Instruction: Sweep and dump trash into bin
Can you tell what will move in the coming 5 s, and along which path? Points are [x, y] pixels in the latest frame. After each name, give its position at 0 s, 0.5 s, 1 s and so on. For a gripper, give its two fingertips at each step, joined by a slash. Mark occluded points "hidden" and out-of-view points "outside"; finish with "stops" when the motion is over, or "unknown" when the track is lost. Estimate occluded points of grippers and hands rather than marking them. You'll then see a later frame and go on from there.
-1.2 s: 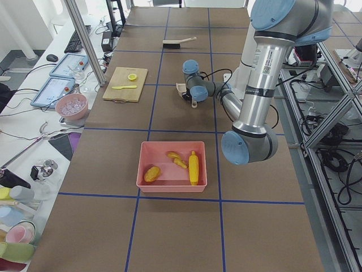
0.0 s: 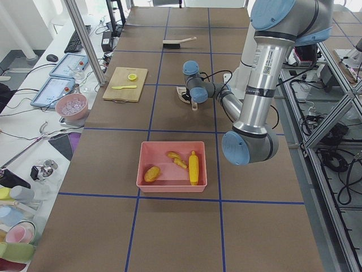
robot's left gripper: [191, 102]/[197, 102] [188, 100]/[201, 100] [184, 96]/[198, 96] [169, 97]/[183, 93] [150, 108]/[161, 101] [140, 127]/[149, 117] [154, 160]/[158, 144] [172, 183]/[171, 164] [175, 188]/[173, 168] stops

